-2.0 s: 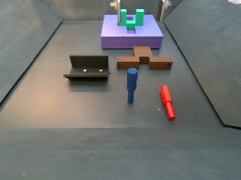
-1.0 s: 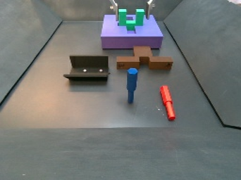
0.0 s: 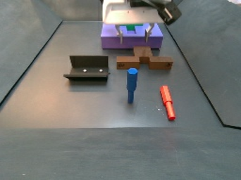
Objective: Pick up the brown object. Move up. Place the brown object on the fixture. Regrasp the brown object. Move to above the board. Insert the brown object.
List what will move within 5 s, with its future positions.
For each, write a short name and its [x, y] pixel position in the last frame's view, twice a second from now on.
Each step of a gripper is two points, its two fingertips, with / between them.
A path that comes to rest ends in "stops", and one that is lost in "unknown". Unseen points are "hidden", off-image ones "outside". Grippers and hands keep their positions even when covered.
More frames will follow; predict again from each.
brown T-shaped block: [144, 59] [144, 59] [144, 59] [144, 59] [144, 59] [144, 59] [144, 60] [144, 59] [144, 59] [144, 52] [135, 46]
gripper: [121, 42]/[144, 41] [123, 48]/[145, 47] [128, 48]/[150, 47] [130, 49]/[152, 48] [131, 52]/[153, 51] [131, 54]/[153, 53] [136, 53]/[146, 53] [136, 53]/[146, 52] [136, 53]/[146, 53] [135, 48]/[146, 48] [134, 41]/[145, 41]

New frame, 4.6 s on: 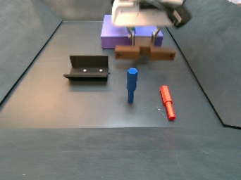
brown T-shaped block: [145, 50] [133, 45] [122, 39] [110, 35] [97, 33] [87, 34] [82, 40] [78, 45] [76, 49] [74, 53] [75, 57]
gripper: [136, 44]/[147, 44] [133, 40]/[144, 40] [120, 37]/[131, 38] [106, 23]/[118, 25] [94, 19]/[106, 21] [85, 21]/[97, 23] [79, 24]/[91, 26] [74, 30]/[86, 30] [70, 33]/[82, 33] [67, 34]/[79, 34] [68, 39]/[81, 39]

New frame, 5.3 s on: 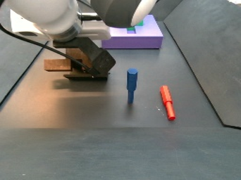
brown T-shaped block: [77, 60] [78, 62] [79, 62] [79, 62] [79, 62] stops
gripper: [70, 42]/[82, 42] [73, 46]/[85, 47] [66, 45]/[93, 47] [61, 34]/[88, 36] [47, 32]/[77, 34] [45, 34]/[75, 36] [45, 34]/[76, 36] [50, 32]/[82, 35] [60, 39]/[90, 39] [67, 42]/[96, 41] [69, 44]/[96, 42]

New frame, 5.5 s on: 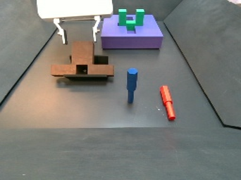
brown T-shaped block: [82, 62] [82, 62] [82, 62] [82, 62] [84, 62] [87, 61] [87, 60] [88, 57] [85, 31] [81, 6] hidden
gripper: [65, 43]/[93, 42] [67, 46]/[95, 44] [69, 49]/[96, 47] [72, 53]/[99, 51] [73, 54]/[100, 52] [79, 54]/[95, 52] [81, 51]/[92, 50] [82, 49]/[94, 48] [83, 47]/[95, 46] [75, 8]/[89, 7] outside

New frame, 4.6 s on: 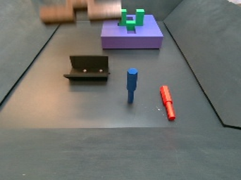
brown T-shaped block: [80, 1] hidden hidden hidden hidden hidden hidden hidden [120, 0] [121, 0] [122, 0]

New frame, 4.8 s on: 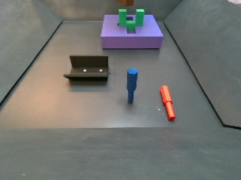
brown T-shaped block: [121, 0] [124, 0] [125, 2] [127, 5] [129, 7] [130, 8] [132, 10] [133, 13] stops
gripper: outside outside outside outside outside outside outside outside/[132, 0] stops

